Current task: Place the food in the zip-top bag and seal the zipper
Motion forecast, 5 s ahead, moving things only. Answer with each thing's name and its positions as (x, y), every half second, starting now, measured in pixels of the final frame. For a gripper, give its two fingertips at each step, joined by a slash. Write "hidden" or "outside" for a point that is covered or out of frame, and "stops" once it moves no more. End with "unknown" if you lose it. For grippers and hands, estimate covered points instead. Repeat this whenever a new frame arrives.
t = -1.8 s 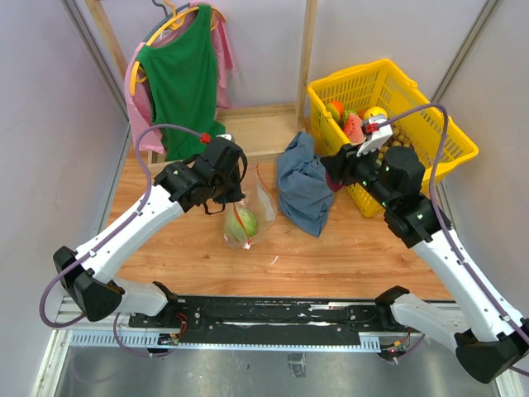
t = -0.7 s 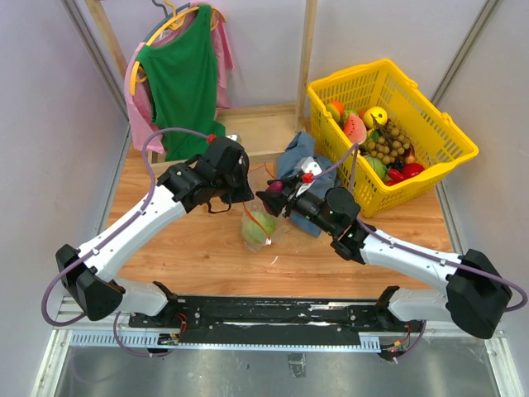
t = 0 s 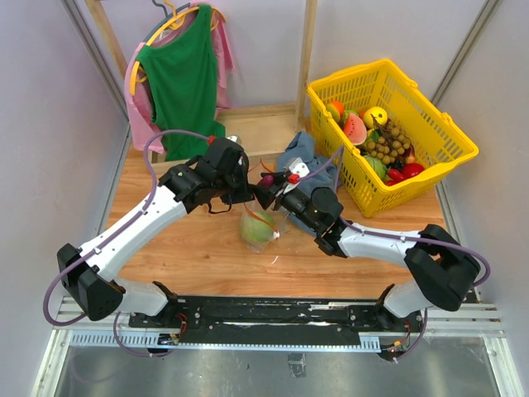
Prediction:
purple sweet potato: (264, 189) (251, 198) (250, 200) stops
robot's left gripper: (254, 197)/(254, 197) (250, 199)/(250, 199) (245, 196)/(245, 196) stops
robot's right gripper: (249, 184)/(259, 174) (246, 186)/(265, 169) (269, 172)/(291, 152) (341, 142)/(371, 133) (377, 158)/(404, 160) (369, 168)/(393, 172) (362, 171)/(386, 175) (366, 173)/(384, 176) (382, 161)/(394, 163) (369, 173)/(395, 176) (380, 174)/(384, 175)

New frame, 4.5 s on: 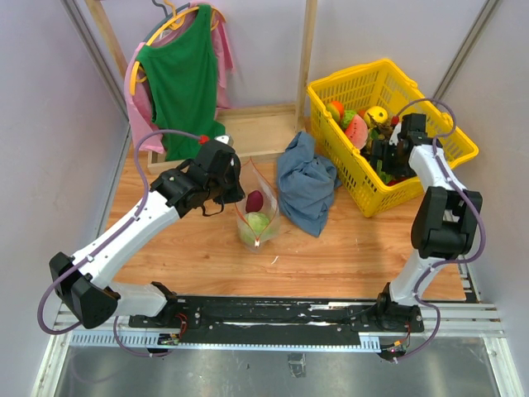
green cabbage: (380, 171) (380, 169) (380, 158) (381, 144) (352, 146) (300, 177) (270, 206) (265, 202) (259, 186) (250, 183) (251, 184)
yellow banana: hidden hidden hidden (403, 175) hidden hidden (391, 176) stops
robot's right gripper: (369, 173)/(394, 177) (380, 174)/(384, 174) (389, 161)/(392, 162) (391, 158)/(396, 158) (366, 147)/(371, 145) (305, 184)/(307, 178) (277, 220)/(277, 215) (276, 206)/(277, 201) (265, 196)/(267, 192) (247, 188)/(251, 186) (251, 192)/(255, 189)

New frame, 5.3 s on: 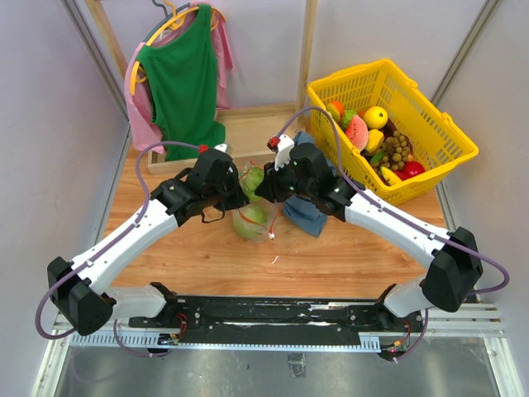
green cabbage: (250, 222) (250, 221) (250, 222) (258, 223) (271, 225) (274, 225) (270, 227) (267, 229) stops
green cabbage: (255, 184) (249, 184) (248, 191) (249, 196) (252, 200) (252, 200) (251, 201) stops
robot's left gripper: (248, 200)/(248, 200) (250, 203)/(250, 203) (250, 201)/(250, 201) (248, 199)/(248, 199) (244, 202)/(244, 202) (236, 196)/(239, 195) (234, 195)/(234, 195) (235, 193)/(235, 193) stops
robot's right gripper: (257, 191)/(261, 188) (239, 189)/(261, 175) (258, 187)/(282, 172) (277, 192)/(277, 192) (280, 186)/(281, 186) (281, 188)/(282, 187) (277, 188)/(288, 180) (334, 154)/(355, 146) (384, 152)/(406, 149) (376, 171)/(397, 168) (382, 179)/(396, 176)

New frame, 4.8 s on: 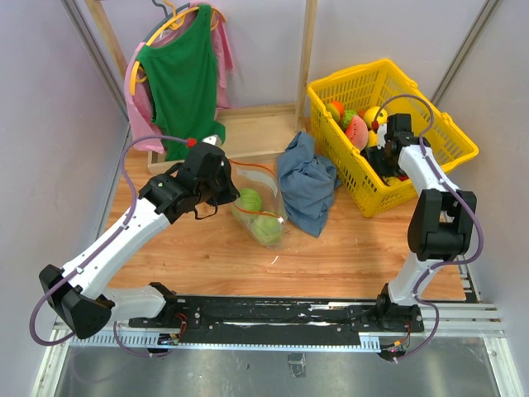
yellow banana: (392, 178) (394, 175) (402, 167) (392, 157) (368, 144) (306, 163) (269, 187) (273, 196) (269, 203) (265, 209) (265, 210)
robot's right gripper: (377, 179)/(396, 175) (389, 175)/(399, 173) (395, 159)/(405, 157) (388, 146)/(399, 145) (367, 135)/(378, 132) (312, 152)/(318, 145) (271, 180)/(275, 173) (269, 193)/(275, 187) (260, 197)/(265, 190) (257, 203)/(267, 187) (265, 197)/(282, 176)

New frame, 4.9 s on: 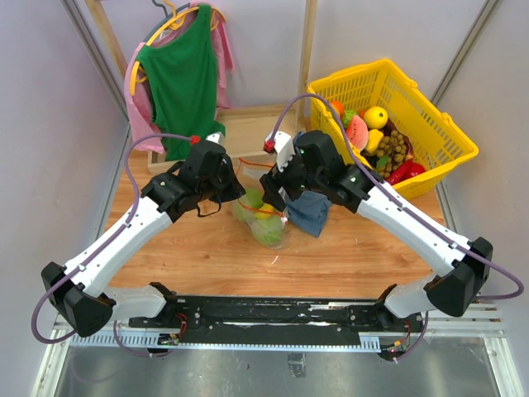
red chili pepper: (399, 173) (399, 173) (399, 173) (399, 173) (399, 173) (399, 173) (398, 173) (397, 173) (402, 163) (412, 142) (404, 133)
robot's right gripper: (263, 199)/(279, 178) (272, 198)/(289, 184) (279, 189)/(279, 188) (301, 172)/(316, 161) (377, 152)/(402, 151) (388, 161)/(411, 166) (389, 171)/(408, 177) (386, 173)/(395, 176) (394, 164)/(402, 166) (403, 147)/(412, 149) (396, 134)/(404, 135)

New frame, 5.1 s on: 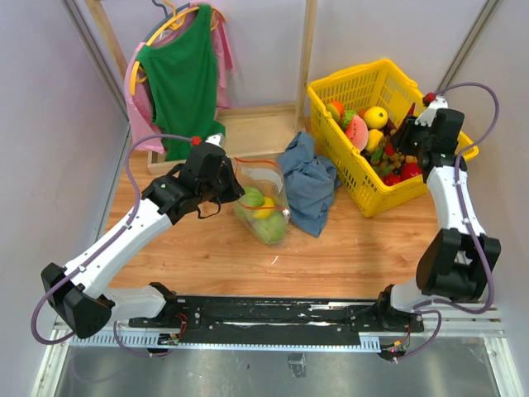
red chili pepper: (401, 131) (400, 125) (385, 109) (316, 129) (270, 166) (270, 194) (265, 194) stops
robot's right gripper: (391, 138)/(399, 139) (390, 134)/(399, 134) (372, 121)/(381, 119) (306, 144)/(313, 138) (265, 183)/(271, 178) (270, 208)/(280, 199) (277, 194)/(292, 180) (358, 151)/(382, 147) (382, 160)/(402, 163) (375, 178)/(391, 180) (382, 187)/(383, 187)

